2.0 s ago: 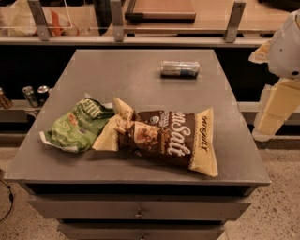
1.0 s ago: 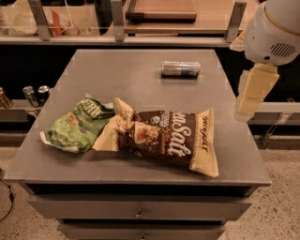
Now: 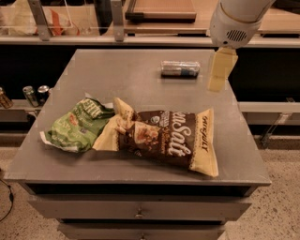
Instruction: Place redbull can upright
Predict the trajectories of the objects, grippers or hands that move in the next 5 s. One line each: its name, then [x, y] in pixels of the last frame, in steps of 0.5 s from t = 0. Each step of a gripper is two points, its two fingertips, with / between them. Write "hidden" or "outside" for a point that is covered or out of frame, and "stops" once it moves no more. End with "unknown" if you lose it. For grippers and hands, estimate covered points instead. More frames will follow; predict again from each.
robot gripper with yellow fingers: [213, 95]/[208, 33] [203, 89]/[202, 35] [195, 85]/[195, 37] [190, 83]/[191, 38] [185, 81]/[187, 38] [180, 82]/[182, 41] [174, 82]/[177, 43] [170, 83]/[173, 45] [166, 84]/[171, 47] [166, 84]/[170, 51] [166, 81]/[170, 59]

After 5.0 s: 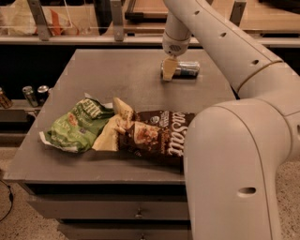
silver and blue Red Bull can: [180, 69] [180, 69] [181, 63] [181, 53] [179, 47] [176, 48] [176, 50] [175, 51] [174, 53] [175, 55] [175, 56]
robot gripper with yellow fingers: [166, 81]/[170, 59] [167, 77]/[169, 62] [168, 70]/[171, 57] [166, 58]/[169, 46] [164, 49]/[167, 37] [165, 48]/[167, 36] [166, 46]/[169, 36] [167, 46]/[169, 37] [167, 47]/[169, 38] [168, 49]/[170, 40] [169, 49]/[171, 41]

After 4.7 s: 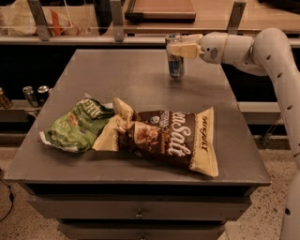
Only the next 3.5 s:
silver and blue Red Bull can: [175, 56] [176, 57] [177, 57] [178, 57] [180, 57] [182, 57] stops
robot gripper with yellow fingers: [168, 49]/[171, 40] [169, 50]/[172, 41] [170, 50]/[173, 41] [172, 50]/[175, 42] [173, 55]/[178, 40] [173, 60]/[180, 37] [176, 61]/[182, 37] [178, 62]/[184, 37]

